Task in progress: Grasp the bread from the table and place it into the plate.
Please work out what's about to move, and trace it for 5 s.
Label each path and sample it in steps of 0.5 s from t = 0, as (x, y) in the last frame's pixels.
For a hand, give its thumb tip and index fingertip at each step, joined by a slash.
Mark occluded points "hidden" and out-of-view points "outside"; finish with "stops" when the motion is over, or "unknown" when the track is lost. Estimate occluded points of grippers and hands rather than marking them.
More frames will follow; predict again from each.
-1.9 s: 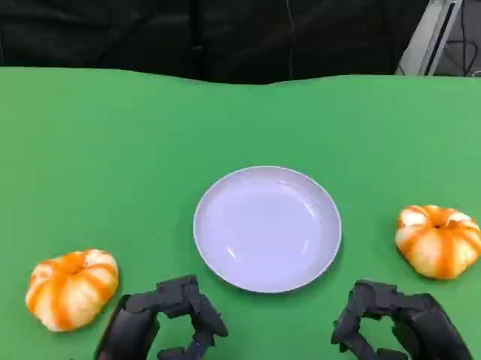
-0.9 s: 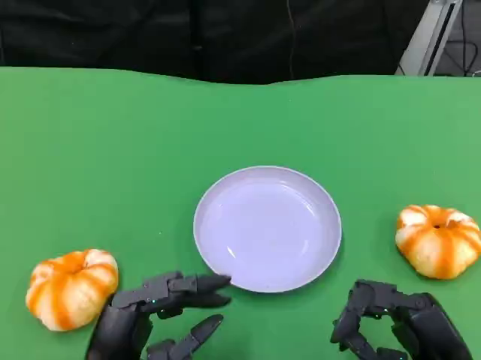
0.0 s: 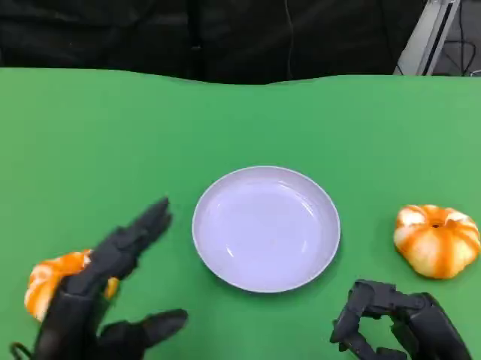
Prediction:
orange striped bread roll: (72, 290) (72, 290) (72, 290) (72, 290) (72, 290) (72, 290) (72, 290) (69, 287) (68, 277) (68, 280) (74, 271)
left robot hand: (186, 314)/(167, 199) (172, 304)/(146, 185) (150, 298)/(128, 184) (130, 298)/(111, 191) (115, 303)/(98, 202) (110, 311)/(95, 215) (109, 320)/(98, 234) (106, 323)/(96, 248) (98, 308)/(95, 241) (95, 313)/(97, 246) (100, 304)/(102, 247)

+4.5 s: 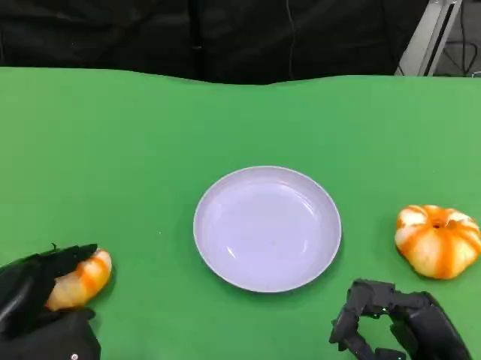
orange striped bread roll: (68, 280) (74, 271) (81, 261) (100, 248) (154, 229) (209, 209) (233, 210) (241, 218) (246, 223) (254, 226) (261, 229)
left robot hand: (95, 313)/(97, 246) (100, 304)/(102, 247) (106, 295)/(107, 248) (121, 284)/(124, 244) (171, 267)/(177, 229) (222, 250)/(231, 214) (242, 250)/(255, 215) (249, 254)/(263, 220) (252, 255)/(271, 222) (256, 253)/(284, 220) (259, 252)/(296, 218)
right robot hand: (345, 336)/(331, 342) (344, 335)/(330, 341) (343, 334)/(329, 339) (343, 332)/(328, 338) (340, 333)/(325, 338) (337, 333)/(322, 338) (334, 332)/(318, 338) (330, 333)/(314, 339) (327, 334)/(311, 340) (326, 336)/(309, 342) (324, 337)/(307, 343)

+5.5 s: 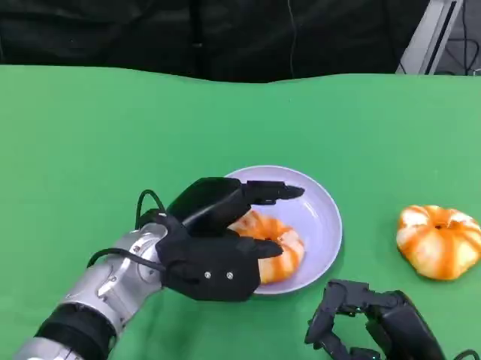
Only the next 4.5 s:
left robot hand: (282, 250)/(304, 191) (271, 213)/(291, 148) (231, 226)/(250, 154) (191, 239)/(208, 160) (166, 283)/(185, 197) (167, 327)/(187, 241) (198, 336)/(201, 258) (209, 324)/(219, 274) (183, 335)/(216, 346) (192, 340)/(216, 353)

